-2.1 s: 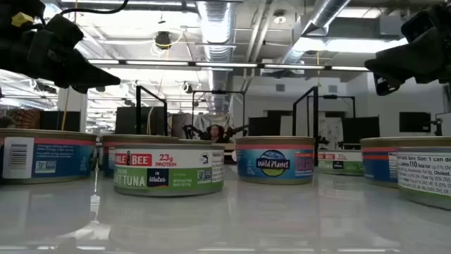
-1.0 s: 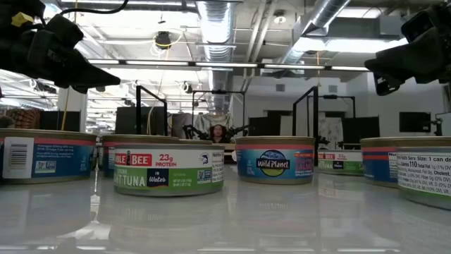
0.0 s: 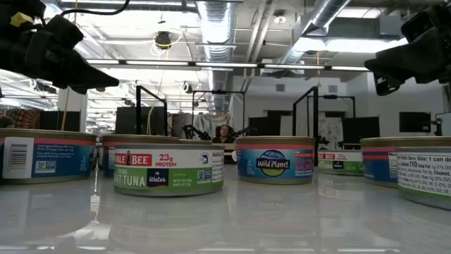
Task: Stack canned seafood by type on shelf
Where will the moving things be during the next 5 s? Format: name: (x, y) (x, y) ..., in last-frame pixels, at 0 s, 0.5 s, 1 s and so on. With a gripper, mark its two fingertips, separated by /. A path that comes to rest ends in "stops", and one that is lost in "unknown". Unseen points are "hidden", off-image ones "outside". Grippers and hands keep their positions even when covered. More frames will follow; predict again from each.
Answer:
robot's left gripper: (117, 85)/(117, 85) (118, 85)/(118, 85) (115, 81)/(115, 81) (117, 83)/(117, 83) (118, 84)/(118, 84) outside (136, 14)/(136, 14) (172, 40)/(171, 34) (189, 57)/(188, 50) stops
robot's right gripper: (376, 61)/(366, 68) (376, 61)/(366, 68) (376, 58)/(365, 65) (378, 16)/(366, 27) (357, 33)/(352, 41) (355, 29)/(351, 39) (326, 31)/(324, 40) (323, 93)/(322, 98) (360, 148)/(360, 151) (355, 150)/(356, 152) (355, 145)/(355, 148)

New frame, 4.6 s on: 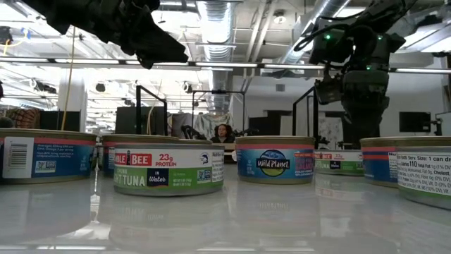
green and white tuna can: (341, 162) (341, 162) (341, 162) (346, 156) (353, 148) (358, 145) (360, 145) (358, 145) (324, 126) (289, 119) (266, 130)
robot's left gripper: (187, 59)/(185, 52) (187, 59)/(185, 52) (185, 62)/(183, 56) (185, 63)/(183, 56) (185, 64)/(183, 57) (185, 64)/(183, 57) (185, 65)/(183, 58) (185, 64)/(183, 57) (195, 60)/(191, 53) (183, 72)/(182, 66) (179, 76)/(179, 70)
robot's right gripper: (356, 150)/(357, 152) (354, 147)/(354, 150) (357, 155)/(358, 156) (364, 159)/(364, 159) (365, 160)/(366, 161) (358, 132)/(361, 133) (363, 103)/(366, 110) (364, 135)/(367, 132) (341, 136)/(340, 133) (266, 95)/(267, 87) (265, 126)/(265, 116)

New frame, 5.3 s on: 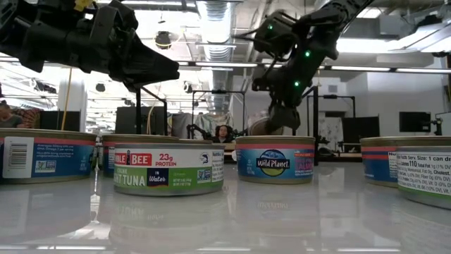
blue and pink salmon can: (275, 160) (275, 160) (275, 160) (274, 160) (294, 146) (284, 144) (280, 143) (283, 144) (288, 157) (288, 157) (296, 147)
robot's right gripper: (268, 131)/(268, 118) (271, 124)/(272, 110) (279, 108)/(273, 118) (291, 149)/(287, 156) (296, 158)/(296, 158) (301, 126)/(301, 127) (277, 90)/(278, 99) (292, 144)/(292, 142) (293, 118)/(293, 119) (312, 143)/(317, 143) (317, 153)/(318, 153)

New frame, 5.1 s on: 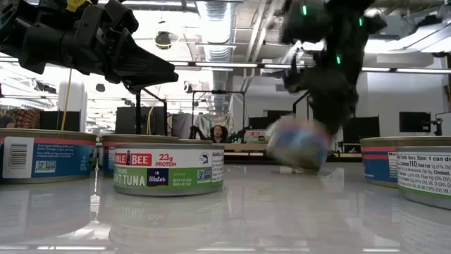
blue and pink salmon can: (298, 145) (321, 145) (319, 145) (312, 145) (316, 144) (317, 144) (319, 144) (314, 144) (310, 144) (277, 131) (244, 118)
robot's left gripper: (178, 78)/(175, 72) (177, 80)/(175, 73) (177, 80)/(175, 73) (177, 81)/(174, 75) (178, 80)/(175, 74) (236, 64)/(235, 59) (306, 99)/(301, 105) (318, 119)/(309, 130) (310, 128)/(297, 135) (288, 130)/(281, 136) (242, 103)/(239, 108)
robot's right gripper: (324, 158)/(324, 158) (328, 142)/(330, 141) (319, 94)/(319, 101) (309, 116)/(311, 114) (309, 110)/(310, 108) (327, 71)/(323, 75) (388, 104)/(379, 108) (409, 98)/(397, 105) (399, 90)/(391, 100) (402, 92)/(391, 100) (374, 83)/(368, 87)

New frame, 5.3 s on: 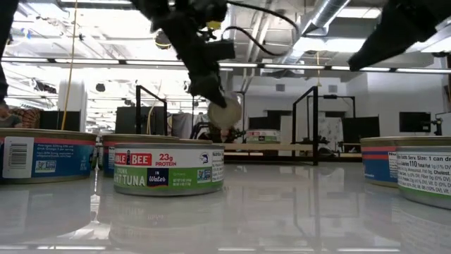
blue and pink salmon can: (225, 111) (215, 121) (205, 131) (202, 135) stops
blue and pink salmon can: (404, 162) (404, 162) (404, 162) (404, 162) (404, 162) (404, 162) (404, 162) (387, 152) (351, 144) (334, 145) (338, 145)
robot's left gripper: (223, 98)/(223, 106) (202, 116)/(203, 127) (203, 103)/(204, 121) (203, 90)/(202, 97) (251, 73)/(241, 68) (205, 53)/(191, 41) (180, 47)/(168, 34) (179, 53)/(165, 40) (178, 53)/(165, 40) (177, 58)/(164, 44) (177, 61)/(162, 47)
robot's right gripper: (348, 63)/(348, 67) (338, 59)/(338, 62) (336, 61)/(337, 63) (343, 81)/(341, 85) (380, 98)/(363, 116) (391, 118)/(383, 127) (402, 148)/(392, 151) (378, 152)/(378, 152) (365, 132)/(365, 132) (343, 101)/(340, 106) (346, 141)/(345, 137)

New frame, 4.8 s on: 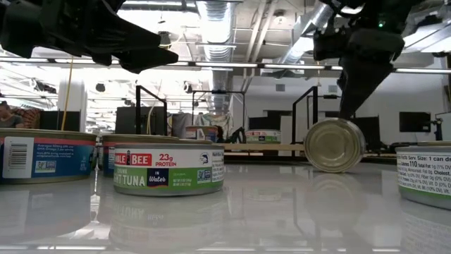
blue and pink salmon can: (335, 145) (343, 145) (316, 113) (287, 83) (267, 74) (244, 76) (212, 88) (204, 111) (204, 112) (202, 114) (200, 116)
robot's left gripper: (177, 58)/(163, 44) (179, 66)/(165, 52) (232, 80)/(231, 80) (272, 67)/(278, 75) (267, 74)/(268, 82) (238, 76)/(239, 84) (200, 82)/(203, 90) (200, 106)/(201, 115) (199, 108)/(199, 118) (197, 109)/(196, 123) (191, 107)/(189, 121)
robot's right gripper: (343, 119)/(340, 123) (355, 151)/(350, 146) (313, 112)/(307, 107) (289, 93)/(286, 86) (280, 80)/(278, 73) (301, 65)/(301, 60) (309, 94)/(312, 86) (302, 86)/(306, 79) stops

